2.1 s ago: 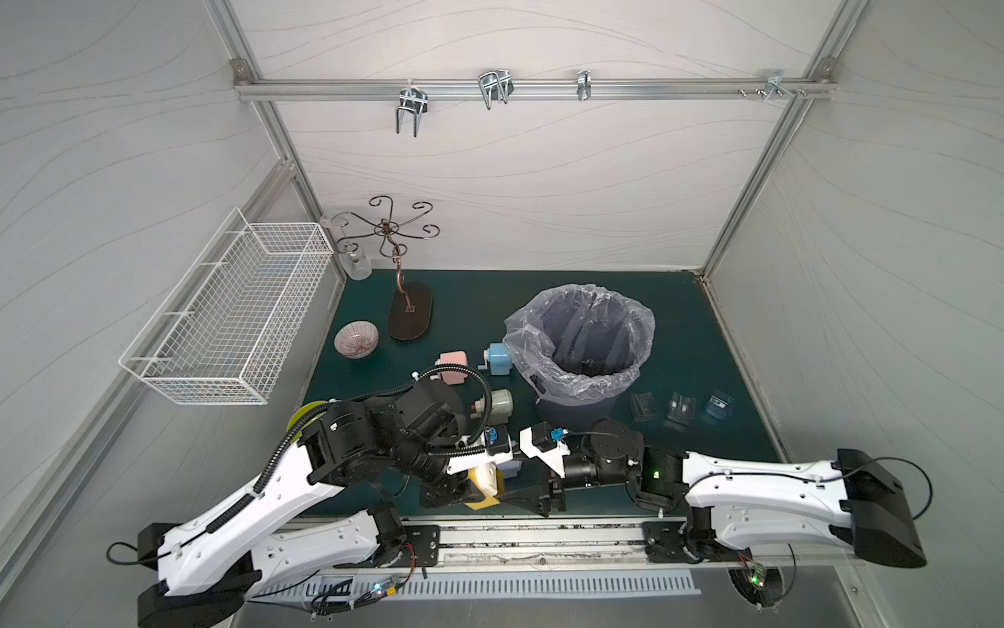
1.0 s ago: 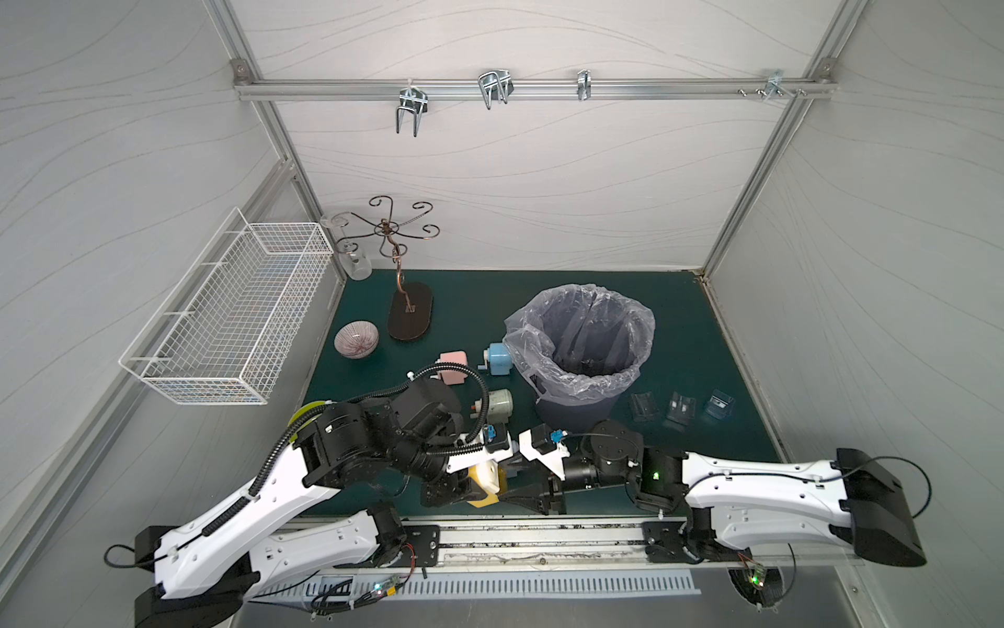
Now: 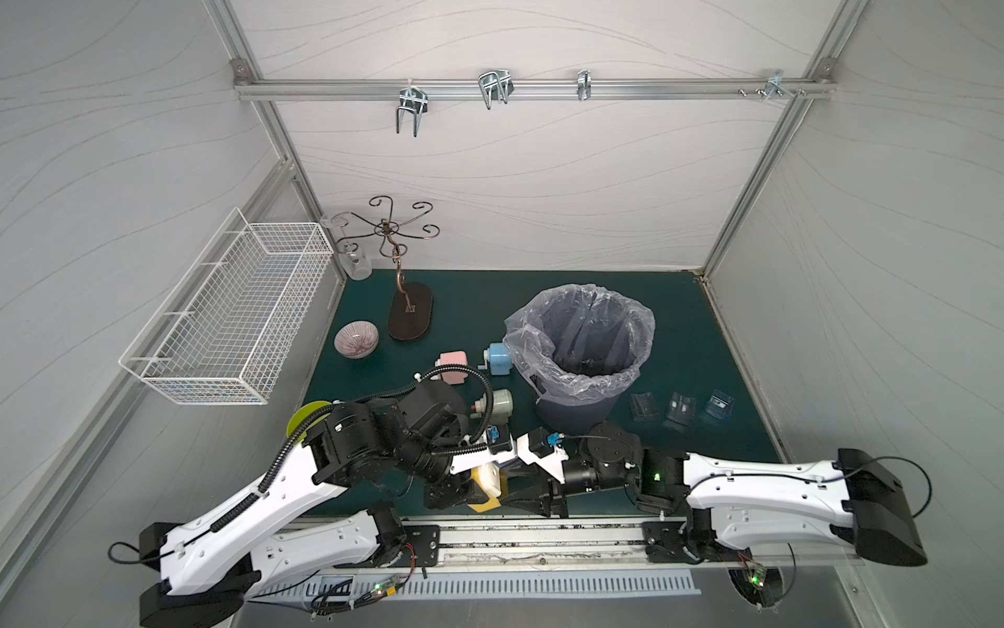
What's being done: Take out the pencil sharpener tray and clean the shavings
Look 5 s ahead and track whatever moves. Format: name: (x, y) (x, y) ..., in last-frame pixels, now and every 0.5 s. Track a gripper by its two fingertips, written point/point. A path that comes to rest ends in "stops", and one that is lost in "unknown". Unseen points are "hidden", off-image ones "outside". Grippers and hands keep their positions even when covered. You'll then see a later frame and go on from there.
right gripper: (499, 501)/(504, 491) (508, 495)/(511, 488) (516, 478)/(518, 473) (524, 446)/(524, 441) (515, 509)/(516, 468) (502, 507)/(505, 477) (499, 502)/(502, 490) stops

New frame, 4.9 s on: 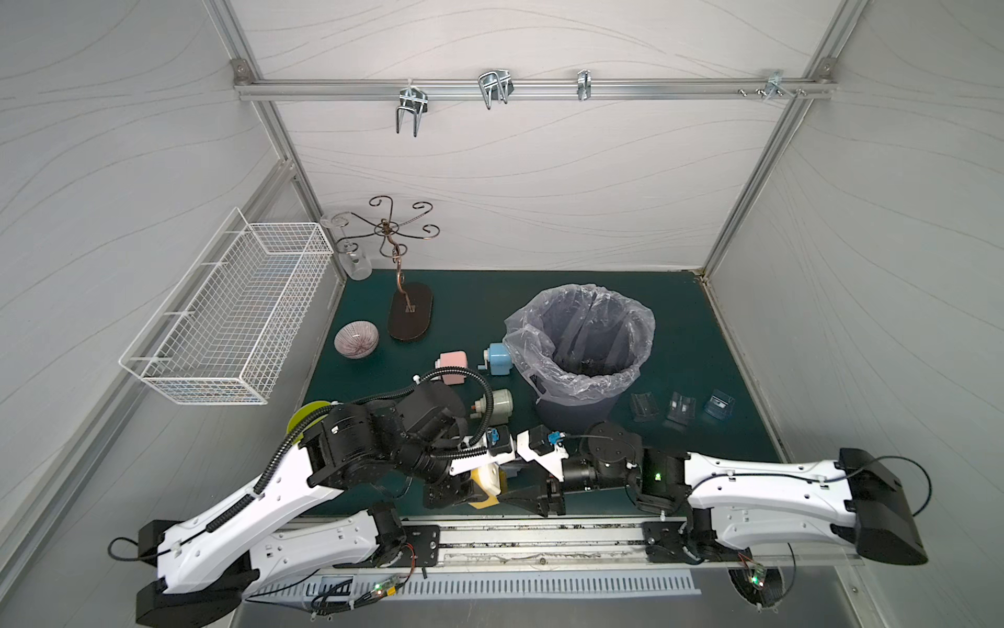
yellow and white pencil sharpener: (483, 484) (483, 484) (483, 484) (483, 484) (483, 487) (489, 484) (497, 479) (505, 475) (505, 479) (486, 496) (485, 495)
left gripper: (486, 496)/(480, 471) (486, 496)/(480, 471) (486, 496)/(480, 471) (486, 496)/(480, 471) (486, 499)/(480, 474) (491, 496)/(486, 471) (501, 492)/(494, 467) (509, 488)/(502, 463) (508, 491)/(502, 466) (487, 508)/(484, 483) (485, 507)/(482, 482)
right gripper: (497, 498)/(502, 490) (498, 498)/(502, 490) (499, 498)/(502, 490) (499, 498)/(502, 490) (499, 501)/(504, 491) (505, 496)/(508, 488) (515, 492)/(517, 484) (523, 488)/(525, 481) (529, 480)/(530, 474) (532, 458)/(533, 447) (511, 518)/(513, 479)

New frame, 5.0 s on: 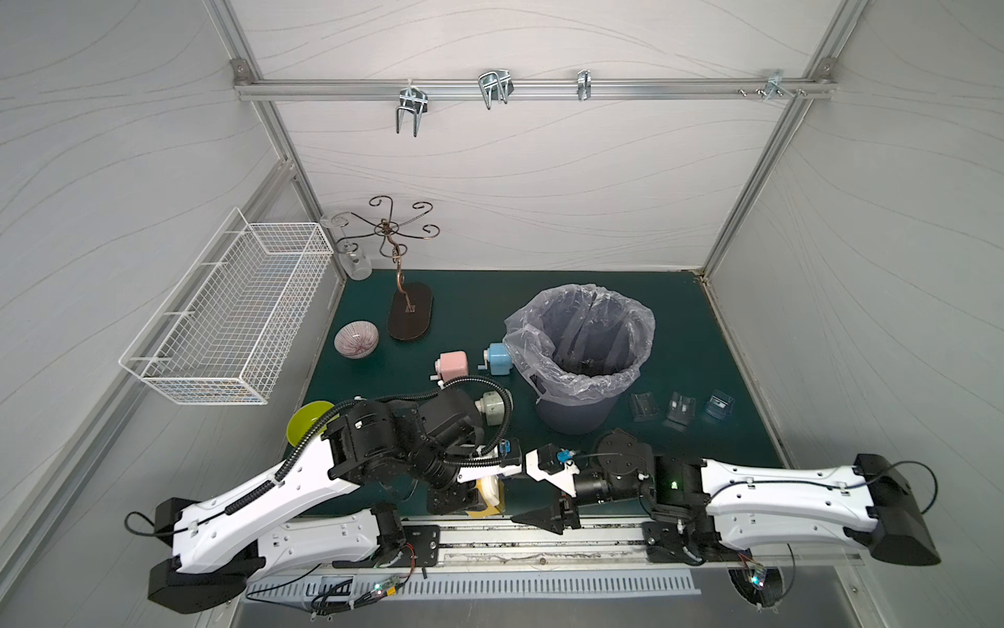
right gripper: (511, 518)/(513, 479) (504, 513)/(507, 480) (496, 507)/(500, 482) (502, 507)/(507, 482) (502, 506)/(507, 487) (502, 506)/(507, 490) (503, 506)/(508, 492) (504, 504)/(508, 494) (510, 500)/(513, 493) (521, 475)/(522, 459) (515, 494)/(517, 463)

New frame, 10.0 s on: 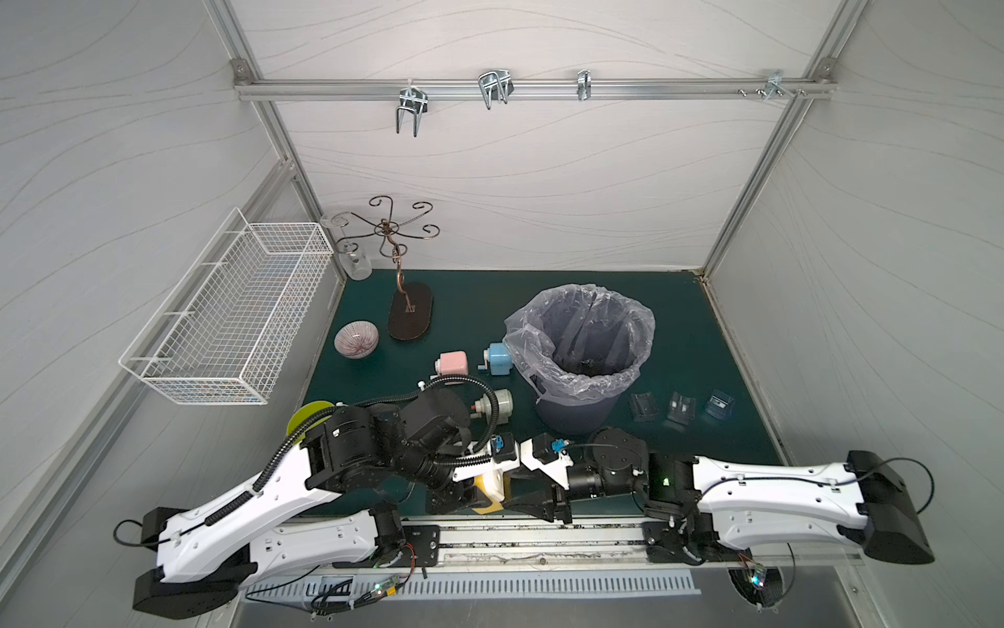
yellow and white pencil sharpener: (488, 488) (496, 485) (508, 476) (479, 499) (479, 497) (480, 495) (480, 495) (477, 495) (482, 491) stops
left gripper: (489, 501)/(485, 476) (499, 498)/(493, 473) (511, 488)/(505, 463) (479, 510)/(477, 487) (479, 508)/(477, 484) (480, 506)/(477, 482) (480, 506)/(477, 482) (477, 506)/(474, 482) (482, 504)/(479, 479) stops
right gripper: (502, 502)/(507, 495) (511, 499)/(515, 493) (525, 490)/(527, 484) (538, 441)/(538, 436) (519, 480)/(521, 459) (502, 509)/(507, 477) (496, 510)/(500, 480) (494, 515)/(499, 480) (497, 512)/(504, 482) stops

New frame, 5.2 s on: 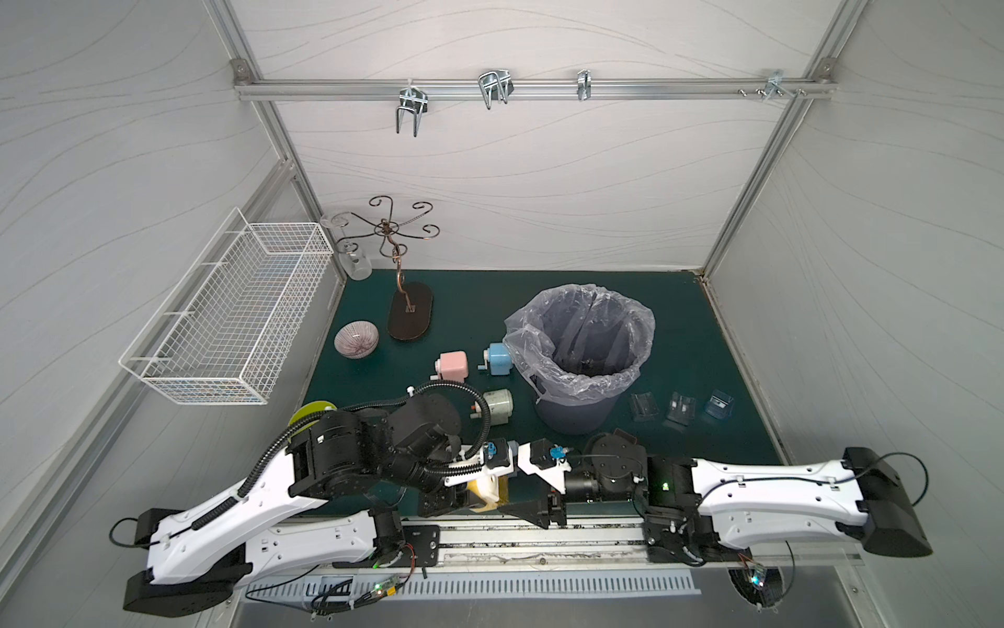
right gripper: (497, 509)/(504, 491) (498, 507)/(504, 495) (499, 506)/(504, 498) (507, 493)/(509, 487) (525, 460)/(526, 455) (526, 467)/(531, 443) (503, 519)/(508, 475) (495, 517)/(500, 478) (494, 512)/(498, 485) (492, 507)/(496, 491) (491, 504)/(496, 496)

